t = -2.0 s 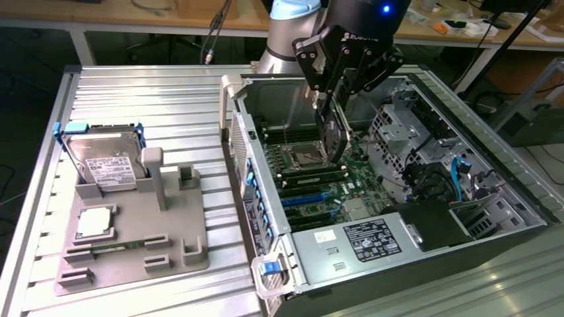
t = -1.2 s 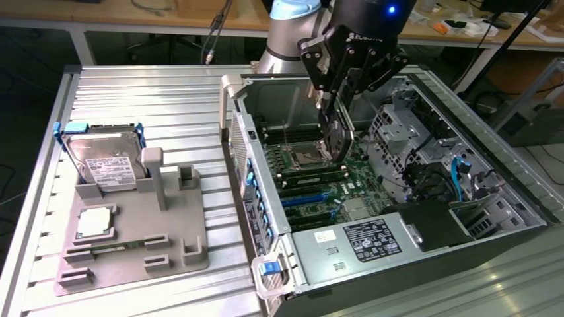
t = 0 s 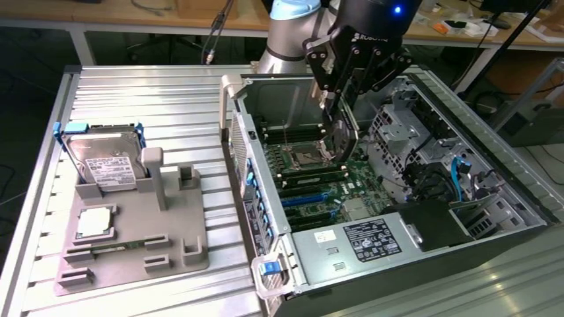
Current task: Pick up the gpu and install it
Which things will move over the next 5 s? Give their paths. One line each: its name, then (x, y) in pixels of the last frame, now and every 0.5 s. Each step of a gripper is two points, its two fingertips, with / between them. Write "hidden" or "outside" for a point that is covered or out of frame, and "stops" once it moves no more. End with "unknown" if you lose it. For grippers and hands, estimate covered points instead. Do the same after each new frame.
graphics card with black fan: (337, 117) (339, 117) (341, 117) (343, 116) (344, 116) (346, 116) (348, 116) (349, 115) (351, 115) (354, 115) (357, 114)
gripper: (344, 109)/(332, 109) (346, 109)/(334, 109) (347, 109)/(336, 108) (349, 108)/(338, 108) (351, 108)/(340, 108) (353, 108)/(342, 108) (355, 108)/(344, 108) (357, 108)/(346, 108) (359, 108)/(347, 108) (361, 108)/(350, 108) (365, 107)/(354, 107)

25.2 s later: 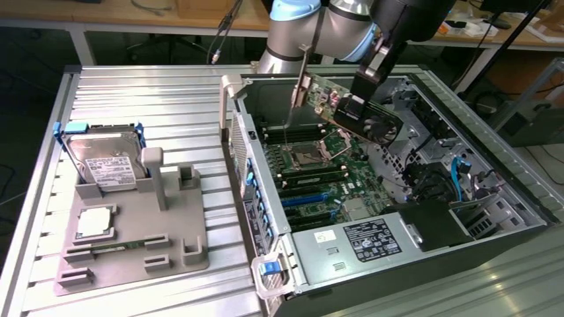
gripper: (358, 103)/(354, 109) (358, 103)/(354, 109) (357, 103)/(354, 109) (357, 103)/(354, 110) (356, 103)/(354, 110) (356, 103)/(354, 110) (356, 103)/(354, 110) (356, 103)/(355, 110) (360, 103)/(359, 110) (366, 103)/(366, 110) (368, 102)/(368, 110)

